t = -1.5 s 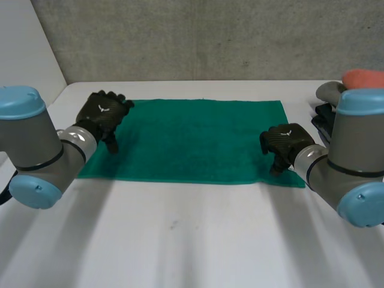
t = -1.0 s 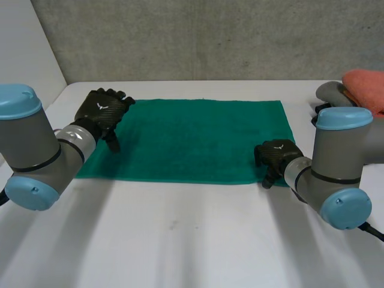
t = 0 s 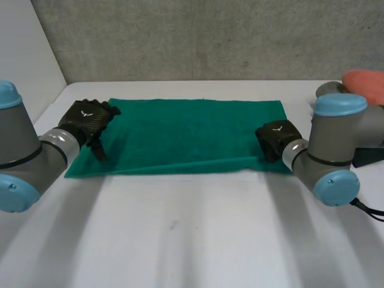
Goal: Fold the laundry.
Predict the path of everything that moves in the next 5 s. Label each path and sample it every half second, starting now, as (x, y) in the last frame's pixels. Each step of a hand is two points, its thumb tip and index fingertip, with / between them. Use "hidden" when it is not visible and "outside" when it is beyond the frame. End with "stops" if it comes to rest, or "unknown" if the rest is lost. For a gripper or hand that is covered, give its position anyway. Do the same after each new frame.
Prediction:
green towel: (190, 137) (188, 137) (186, 136) (184, 136) (200, 132) (205, 136) (205, 127) (208, 93) (215, 83) (211, 104) (183, 119)
left black-gloved robot hand: (103, 160)/(119, 112) (101, 161)/(117, 114) (98, 162)/(115, 115) (96, 163)/(113, 117) (92, 177)/(107, 141) (73, 153)/(83, 133) (53, 104)/(58, 96) (48, 55)/(51, 47) (77, 69)/(81, 46) (134, 137)/(142, 105) (109, 121)/(117, 108)
right black-gloved robot hand: (271, 160)/(265, 153) (273, 156)/(266, 148) (274, 153)/(268, 142) (276, 149)/(270, 137) (273, 110)/(266, 98) (282, 109)/(274, 98) (290, 105)/(282, 95) (284, 62)/(278, 49) (266, 44)/(259, 27) (245, 55)/(234, 37) outside

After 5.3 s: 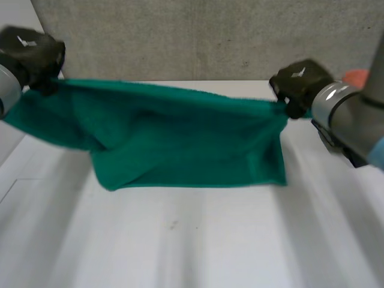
green towel: (164, 131) (174, 67) (179, 73) (184, 78) (189, 84) (187, 105) (184, 125) (183, 131) stops
left black-gloved robot hand: (50, 91)/(58, 77) outside outside outside (67, 23)/(70, 10) (71, 87)/(77, 72) (74, 152)/(84, 135) (75, 163)/(85, 145) (75, 161)/(84, 143) (74, 159)/(83, 142) (72, 156)/(79, 141)
right black-gloved robot hand: (292, 115)/(282, 103) (281, 23)/(277, 9) (287, 31)/(282, 16) (294, 40)/(288, 24) (300, 48)/(293, 31) (292, 98)/(284, 82) (285, 148)/(275, 134) (283, 160)/(273, 144) (284, 163)/(272, 144) (285, 164)/(273, 144) (290, 157)/(279, 142)

